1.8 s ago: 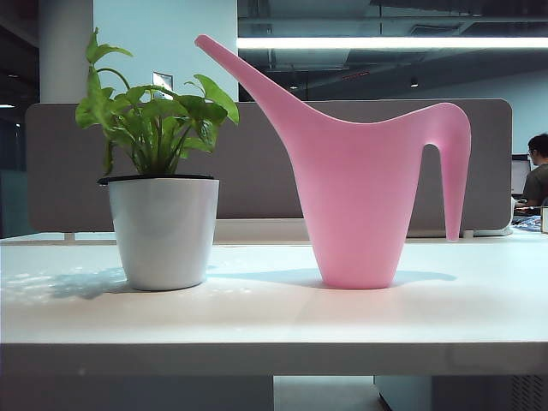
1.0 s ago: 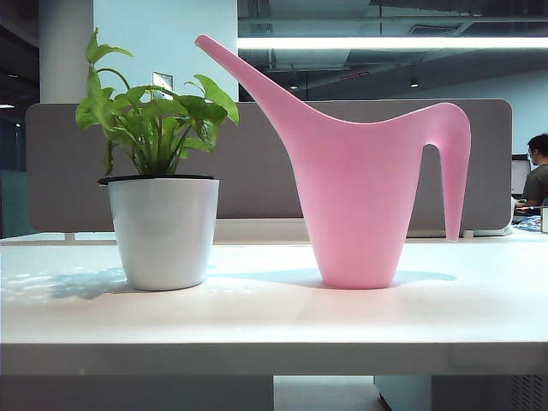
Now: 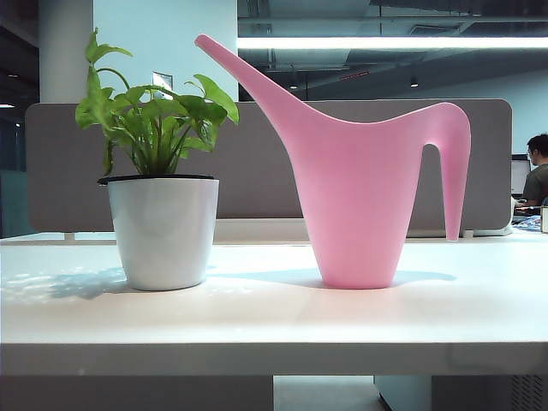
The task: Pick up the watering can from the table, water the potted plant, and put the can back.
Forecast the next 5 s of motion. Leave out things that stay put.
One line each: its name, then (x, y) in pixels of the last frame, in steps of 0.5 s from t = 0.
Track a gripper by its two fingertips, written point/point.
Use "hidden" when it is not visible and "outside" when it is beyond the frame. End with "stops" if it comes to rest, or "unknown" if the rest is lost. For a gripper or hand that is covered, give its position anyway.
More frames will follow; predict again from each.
robot's right gripper: outside outside outside outside outside (495, 50)/(498, 50) (527, 147)/(531, 147) (529, 178)/outside (471, 193)/(515, 195) (430, 182)/(472, 185) (416, 173)/(456, 176)

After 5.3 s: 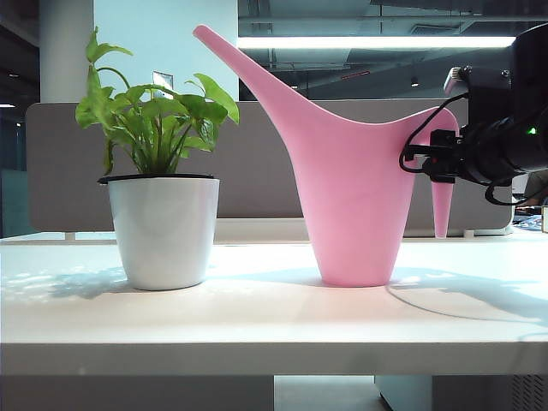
pink watering can: (348, 172) (347, 171) (345, 169) (355, 165) (374, 109) (385, 71) (387, 46) (383, 56) (378, 67) (373, 64) (358, 75)
robot's right gripper: (426, 168)/(445, 169) (424, 168)/(443, 169) (423, 159)/(439, 159) (436, 150)/(452, 149) (447, 76)/(464, 72) outside outside outside outside outside outside

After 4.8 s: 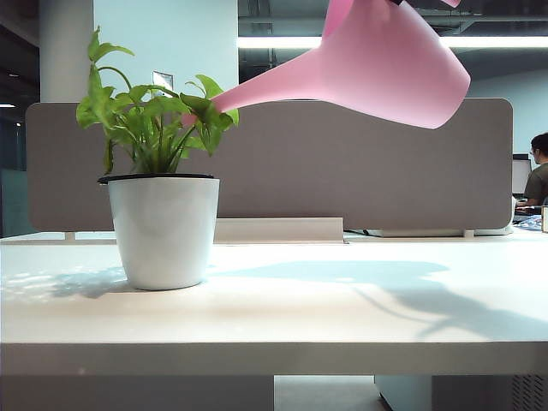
pink watering can: (372, 62) (341, 91) (330, 136) (332, 172) stops
robot's right gripper: outside (401, 28)/(416, 18) (422, 144)/(440, 144) (400, 154)/(447, 158) (450, 131)/(494, 132) outside outside outside outside stops

